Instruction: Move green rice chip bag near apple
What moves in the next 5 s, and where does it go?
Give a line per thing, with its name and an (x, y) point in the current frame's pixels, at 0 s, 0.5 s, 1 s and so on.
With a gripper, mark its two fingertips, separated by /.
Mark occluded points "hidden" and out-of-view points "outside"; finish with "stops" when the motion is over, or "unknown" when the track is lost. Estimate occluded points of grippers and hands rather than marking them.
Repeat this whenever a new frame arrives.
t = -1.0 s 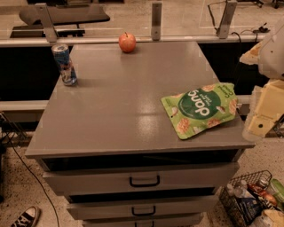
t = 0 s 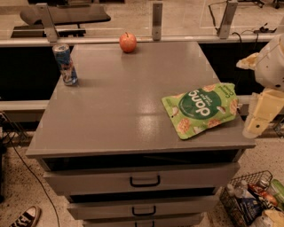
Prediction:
green rice chip bag: (200, 109) (200, 109) (200, 109) (200, 109) (198, 108) (200, 107) (207, 97) (212, 87) (209, 83) (197, 72) (188, 61)
robot gripper: (249, 135)/(237, 65) (245, 132)/(231, 67) (236, 130)/(223, 69) (226, 128)/(216, 74) (215, 121)/(210, 82) (214, 113)/(211, 86) (221, 100)/(220, 79) (227, 90)/(226, 70) (223, 88)/(222, 67) (210, 77)/(210, 57) (198, 67)/(201, 48)

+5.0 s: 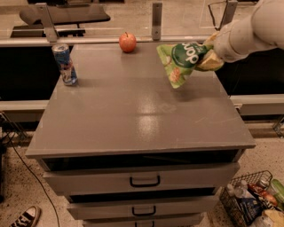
green rice chip bag: (188, 61) (181, 52) (173, 46) (168, 43) (166, 43) (164, 45) (162, 46) (160, 48) stops
robot gripper: (198, 67)/(201, 48) (190, 58)/(192, 42) (181, 51)/(183, 39) (174, 47)/(176, 36) (170, 47)/(173, 37) (168, 48)/(170, 38) (166, 50)/(168, 39) (163, 51)/(165, 40) (159, 58)/(163, 37) (161, 57)/(167, 33) (179, 49)/(184, 26)

